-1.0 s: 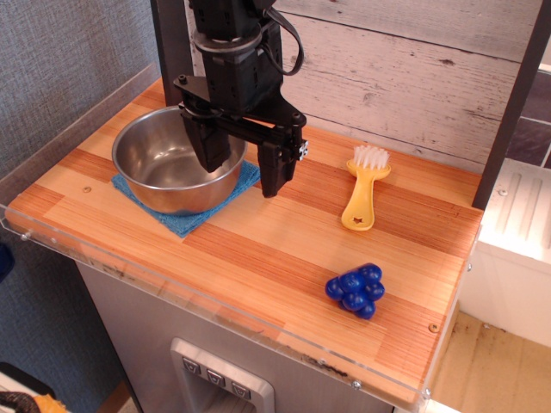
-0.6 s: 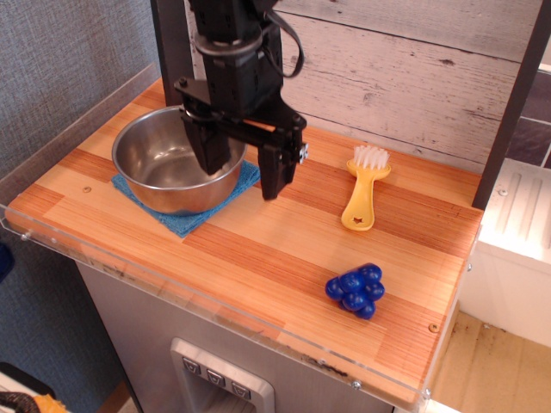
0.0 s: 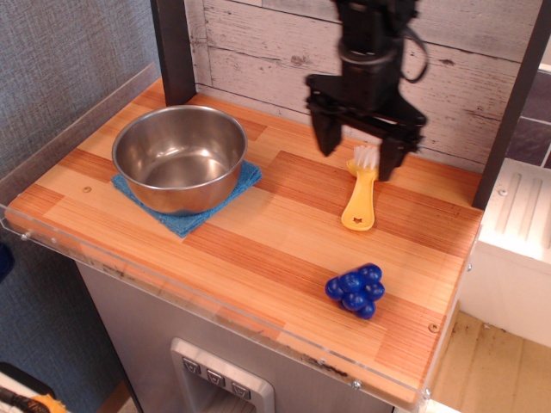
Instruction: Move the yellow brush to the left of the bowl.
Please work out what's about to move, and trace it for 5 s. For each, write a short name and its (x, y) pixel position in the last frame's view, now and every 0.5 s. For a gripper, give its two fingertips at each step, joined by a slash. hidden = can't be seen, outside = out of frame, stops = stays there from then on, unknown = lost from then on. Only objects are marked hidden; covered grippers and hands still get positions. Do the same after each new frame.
yellow brush: (364, 187) (365, 187) (370, 187) (375, 187) (380, 187) (272, 122) (108, 110) (55, 102) (82, 128) (80, 162) (79, 169)
black robot gripper: (327, 153)/(385, 179) (330, 172)/(385, 191) (340, 181)/(387, 198) (349, 190)/(390, 204) (359, 200)/(392, 210) (252, 129)/(285, 140) (85, 118)/(114, 128) (34, 109)/(60, 119) (63, 134)/(86, 144) (58, 147)/(90, 163) (91, 144)/(133, 163)

